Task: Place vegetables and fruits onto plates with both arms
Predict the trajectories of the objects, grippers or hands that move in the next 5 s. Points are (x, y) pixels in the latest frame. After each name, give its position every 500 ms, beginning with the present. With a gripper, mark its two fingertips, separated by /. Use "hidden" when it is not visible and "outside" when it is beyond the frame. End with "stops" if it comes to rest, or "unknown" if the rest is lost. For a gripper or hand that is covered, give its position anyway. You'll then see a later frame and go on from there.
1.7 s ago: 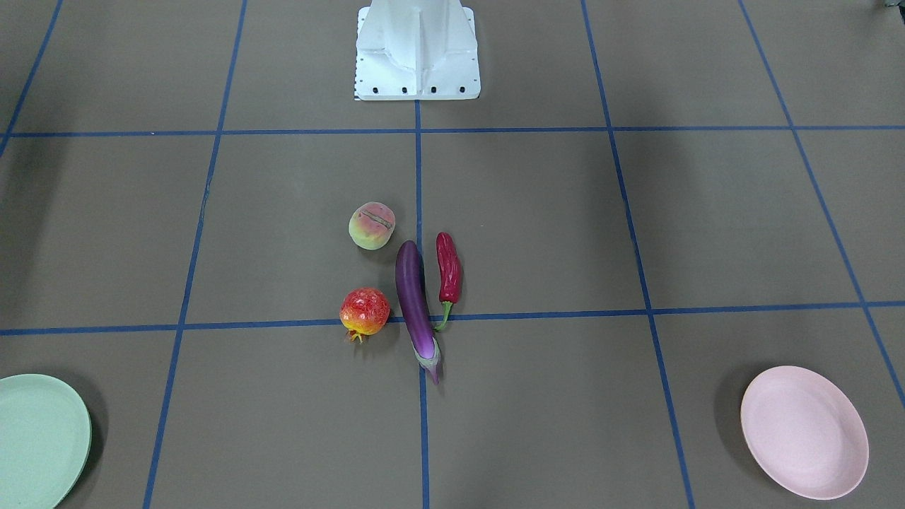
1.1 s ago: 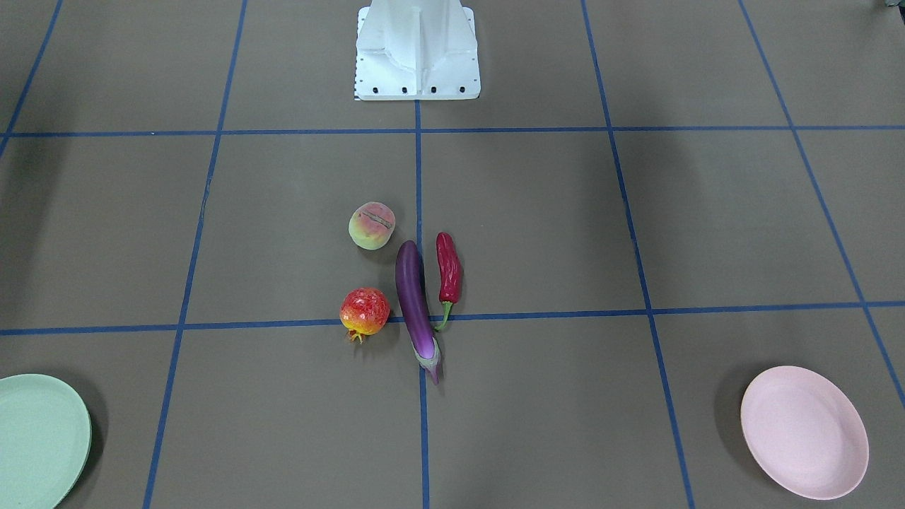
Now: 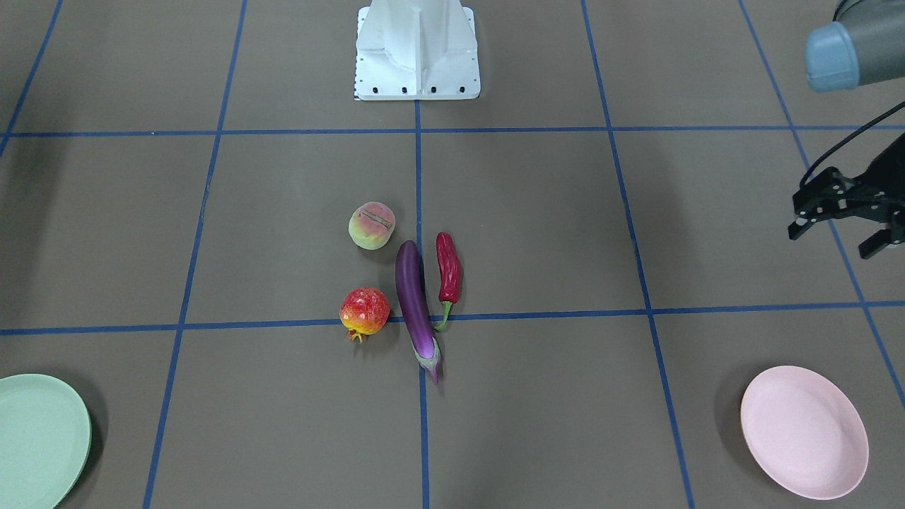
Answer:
red chili pepper: (448, 273) (448, 273) (448, 273) (448, 273) (448, 273) (448, 273) (453, 275) (499, 292) (545, 309) (663, 353) (784, 398)
robot's left gripper: (855, 255)/(789, 237) (660, 268)/(601, 255) (508, 285)/(450, 283) (481, 302)/(428, 303) (474, 294)/(424, 294) (469, 290)/(426, 290) (462, 287)/(429, 287) (464, 295)/(447, 295) (548, 324)/(529, 325) (659, 361)/(638, 364) (796, 412)/(774, 417)
robot's right gripper: outside outside outside outside outside outside outside outside outside (171, 241)/(108, 248) (303, 228)/(245, 231)

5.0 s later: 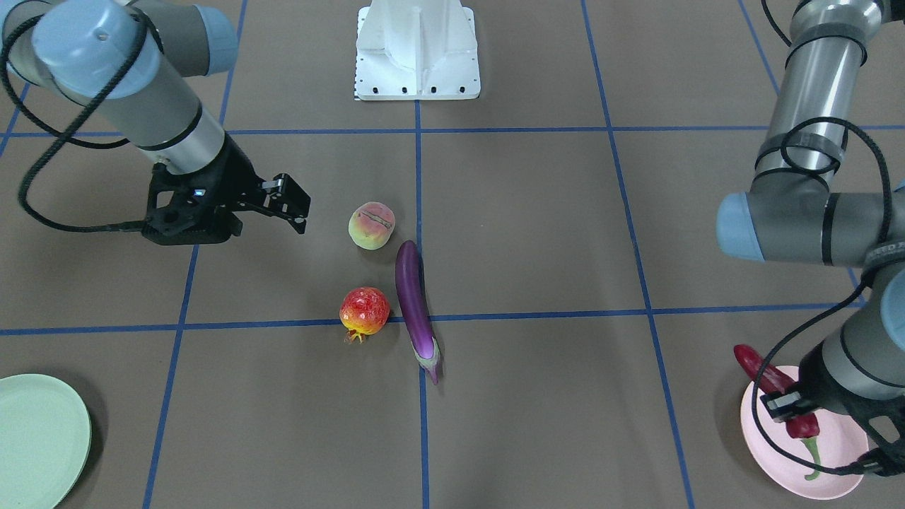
red chili pepper: (782, 397) (820, 417) (850, 433) (844, 433) (832, 431) stops
peach: (372, 226) (372, 226) (372, 226) (372, 226) (372, 226) (362, 232) (352, 239) (303, 261) (190, 311) (77, 360) (10, 398)
robot's left gripper: (791, 409)/(770, 415) (857, 444)/(835, 450) (868, 449)/(847, 455) (865, 448)/(843, 455) (890, 442)/(831, 460) (896, 442)/(832, 462) (892, 448)/(828, 467) (807, 449)/(742, 462) (634, 369)/(573, 381) (505, 274)/(449, 279) (465, 241)/(412, 244)
robot's right gripper: (298, 229)/(240, 232) (360, 221)/(304, 222) (375, 225)/(321, 225) (385, 225)/(334, 225) (395, 222)/(346, 221) (394, 222)/(347, 220) (388, 229)/(345, 228) (336, 251)/(287, 248) (204, 283)/(146, 282) (80, 327)/(11, 331) (15, 406)/outside

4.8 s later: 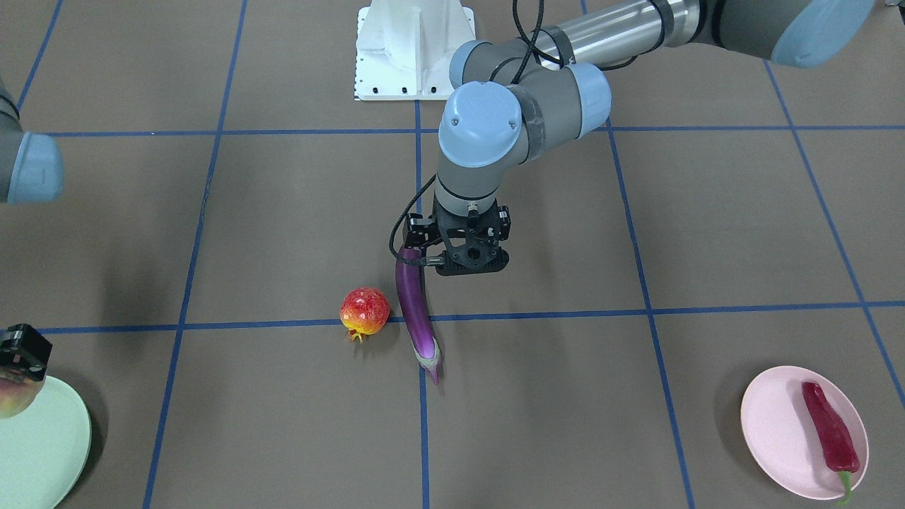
peach: (11, 389) (7, 410) (4, 432) (0, 452) (6, 451) (12, 450) (16, 451) (9, 460) stops
purple eggplant: (416, 305) (416, 305) (416, 305) (416, 305) (416, 305) (416, 305) (419, 308) (452, 331) (484, 354) (618, 410) (725, 448)
robot's left gripper: (477, 249)/(422, 252) (451, 236)/(400, 238) (439, 236)/(389, 238) (437, 242)/(387, 244) (436, 264)/(386, 266) (430, 270)/(386, 272) (424, 276)/(385, 277) (417, 280)/(396, 282) (465, 305)/(442, 310) (591, 368)/(567, 378) (741, 423)/(714, 432)
robot's right gripper: (39, 376)/outside outside (2, 453)/outside (10, 451)/outside (7, 453)/outside outside outside outside (62, 384)/outside (219, 344)/(154, 345) (324, 320)/(265, 318)

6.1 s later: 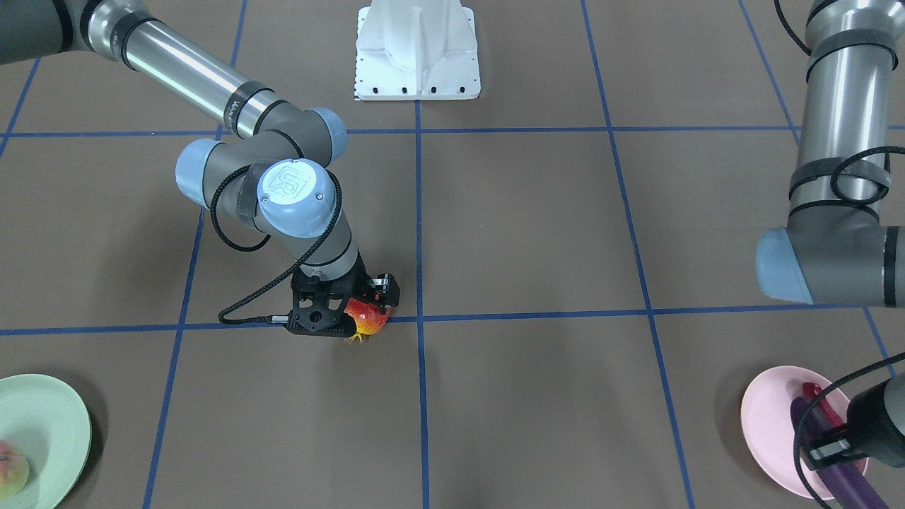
purple eggplant: (839, 464) (838, 461) (833, 459) (811, 455) (822, 454) (810, 454) (806, 452) stops
red pomegranate: (365, 311) (362, 313) (359, 318) (345, 338) (313, 365) (276, 389) (183, 417) (80, 445) (10, 459) (32, 434) (41, 427)
robot's left gripper: (832, 450)/(804, 459) (833, 448)/(806, 456) (825, 442)/(798, 451) (803, 433)/(776, 438) (816, 428)/(789, 432) (821, 429)/(785, 433) (836, 425)/(767, 429) (815, 399)/(744, 402) (800, 386)/(729, 392) stops
robot's right gripper: (383, 309)/(330, 307) (384, 307)/(334, 305) (381, 313)/(340, 311) (368, 333)/(323, 330) (338, 359)/(290, 355) (307, 380)/(255, 376) (189, 426)/(129, 428) (56, 463)/outside (31, 449)/outside (62, 426)/(2, 435) (75, 411)/(13, 421)

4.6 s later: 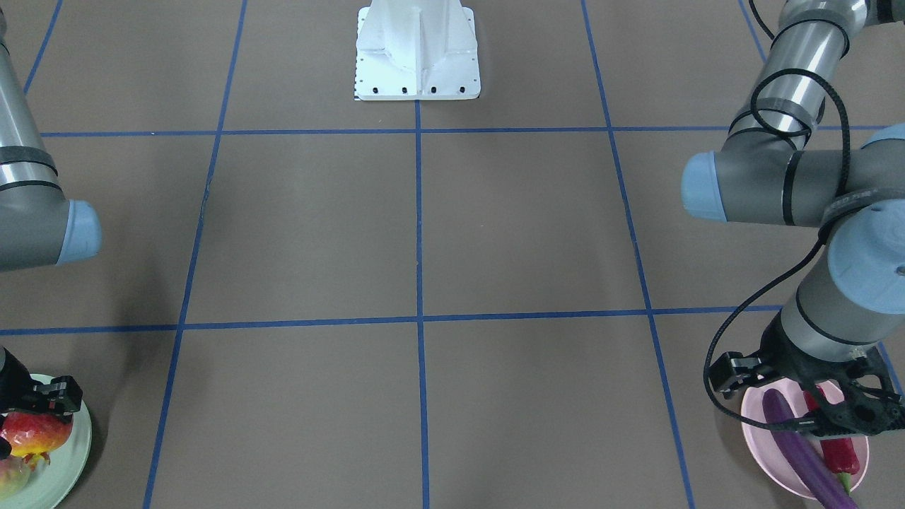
robot's left gripper: (796, 386)/(726, 392) (794, 386)/(723, 392) (789, 384)/(719, 390) (789, 364)/(719, 364) (844, 286)/(776, 277) (878, 238)/(814, 231) outside/(875, 214) outside outside outside outside
robot's right gripper: (65, 421)/(6, 431) (78, 409)/(11, 421) (42, 408)/outside outside outside outside outside outside outside outside outside

